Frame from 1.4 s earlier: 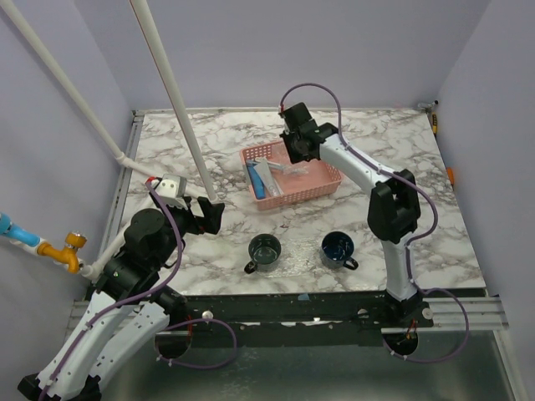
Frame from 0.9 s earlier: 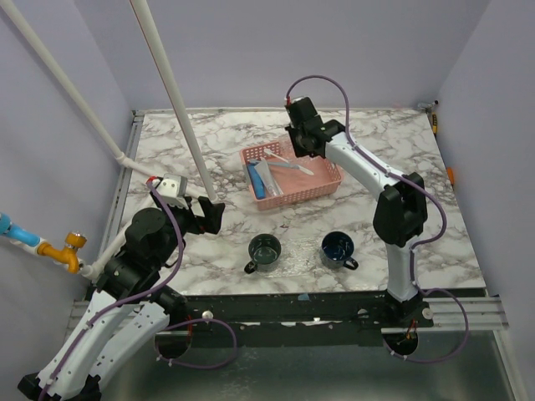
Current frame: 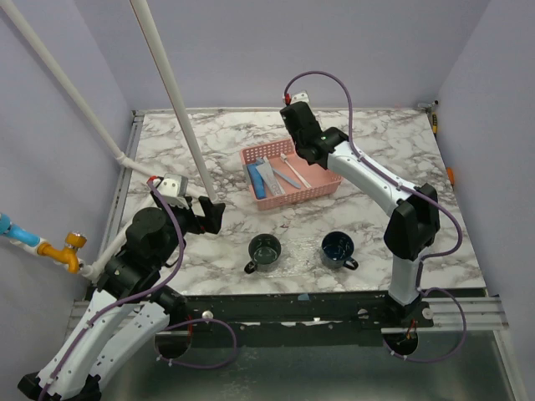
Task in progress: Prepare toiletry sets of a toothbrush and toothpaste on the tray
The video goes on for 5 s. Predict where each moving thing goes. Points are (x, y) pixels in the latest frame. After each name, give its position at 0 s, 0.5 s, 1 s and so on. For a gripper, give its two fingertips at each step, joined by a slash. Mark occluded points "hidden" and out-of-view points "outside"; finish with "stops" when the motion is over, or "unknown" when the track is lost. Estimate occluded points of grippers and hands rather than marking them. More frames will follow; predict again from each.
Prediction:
robot's right gripper: (309, 142)/(309, 142) (311, 146)/(312, 146) (312, 175)/(312, 175) (304, 202)/(304, 202) (304, 220)/(304, 220) (303, 228)/(303, 228) (302, 235)/(302, 235) (301, 242)/(302, 242) (305, 248)/(305, 248) (304, 250)/(304, 250) (302, 252)/(302, 252)

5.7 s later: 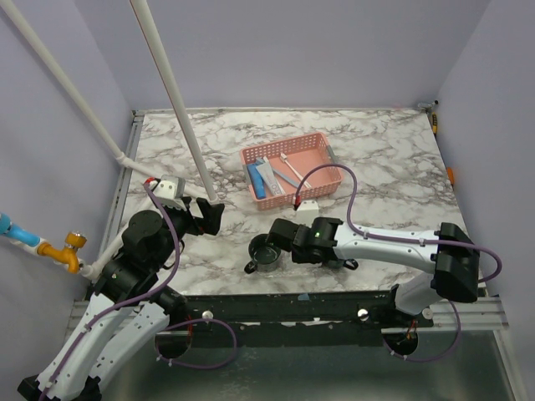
white toothpaste tube with red cap: (270, 178) (270, 178) (270, 178) (270, 178) (270, 178) (270, 178) (271, 178) (271, 173) (274, 156) (273, 155) (265, 163)
robot's left gripper: (194, 197)/(224, 203) (194, 197)/(224, 203) (194, 197)/(224, 203) (195, 197)/(225, 203) (195, 197)/(225, 203) (199, 196)/(229, 203) (200, 196)/(230, 204) (201, 196)/(231, 204) (210, 197)/(238, 206) (238, 198)/(258, 205) (265, 202)/(271, 208)
robot's right gripper: (299, 253)/(303, 253) (296, 248)/(303, 248) (285, 224)/(295, 223) (280, 182)/(291, 181) (272, 177)/(286, 175) (266, 185)/(282, 182) (268, 188)/(279, 186) (271, 183)/(275, 182) (275, 154)/(278, 154) (272, 161)/(275, 161) (262, 168)/(263, 168)

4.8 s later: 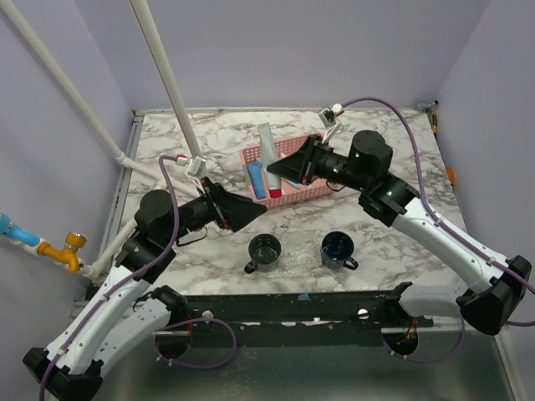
white toothpaste tube with red cap: (270, 160) (258, 168) (251, 172) (249, 174) (248, 178) (250, 192) (251, 224) (236, 240) (225, 228) (219, 223) (218, 223)
robot's left gripper: (254, 200)/(267, 206) (267, 202)/(269, 210) (267, 201)/(267, 210) (268, 205)/(268, 209) (268, 206)/(268, 209) (260, 215)/(263, 218) (248, 232)/(253, 238) (235, 232)/(242, 238) (223, 222)/(231, 228) (214, 213)/(221, 219) (215, 211)/(221, 217)
robot's right gripper: (268, 167)/(270, 167) (257, 174)/(258, 173) (249, 186)/(249, 185) (247, 186)/(248, 185) (247, 186)/(248, 184) (253, 180)/(264, 174) (261, 186)/(280, 180) (267, 210)/(289, 206) (271, 217)/(292, 217) (265, 210)/(279, 221) (247, 207)/(254, 224)

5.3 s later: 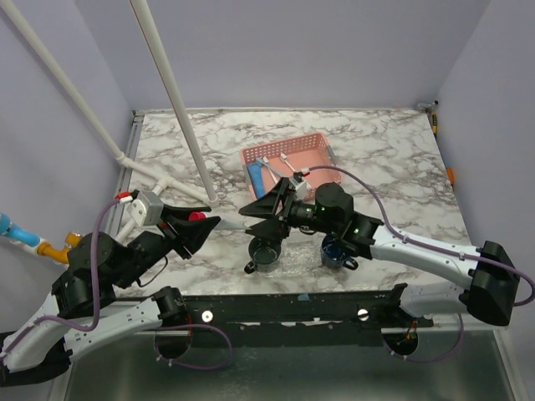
white toothpaste tube with red cap: (218, 223) (222, 224) (224, 225) (229, 230) (235, 238) (244, 235) (261, 217) (286, 208) (297, 231) hidden hidden
robot's left gripper: (215, 210)/(221, 216) (218, 211)/(224, 217) (215, 217)/(221, 224) (222, 233)/(227, 240) (226, 243)/(230, 250) (224, 236)/(237, 261) (231, 232)/(247, 258) (232, 220)/(254, 241) (213, 204)/(239, 216) (214, 209)/(239, 222) (215, 209)/(240, 222)
robot's right gripper: (240, 212)/(245, 230) (234, 209)/(235, 230) (234, 211)/(234, 227) (239, 216)/(238, 222) (243, 225)/(243, 228) (248, 222)/(249, 222) (265, 196)/(267, 195) (285, 193)/(287, 192) (290, 219)/(292, 218) (291, 224)/(293, 222) (290, 225)/(292, 224)

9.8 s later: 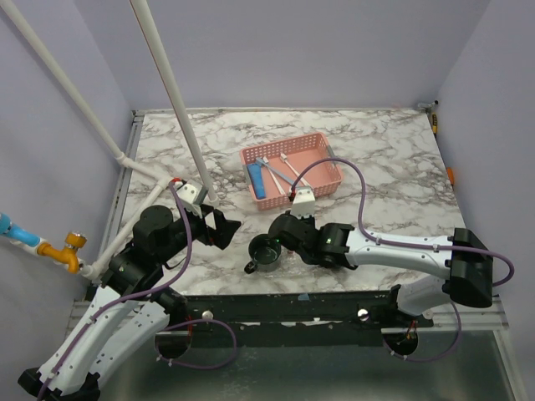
blue toothpaste tube: (257, 181) (257, 181) (257, 181) (257, 181) (257, 181) (257, 181) (257, 181) (257, 181) (257, 181) (263, 152) (267, 142)
robot's right gripper: (290, 230)/(292, 230) (287, 230)/(289, 230) (279, 227)/(291, 225) (265, 202)/(284, 200) (268, 176)/(286, 173) (261, 170)/(276, 168) (259, 183)/(272, 181) (257, 195)/(267, 194) (259, 194)/(264, 194) (264, 167)/(271, 167) (267, 162)/(274, 161)

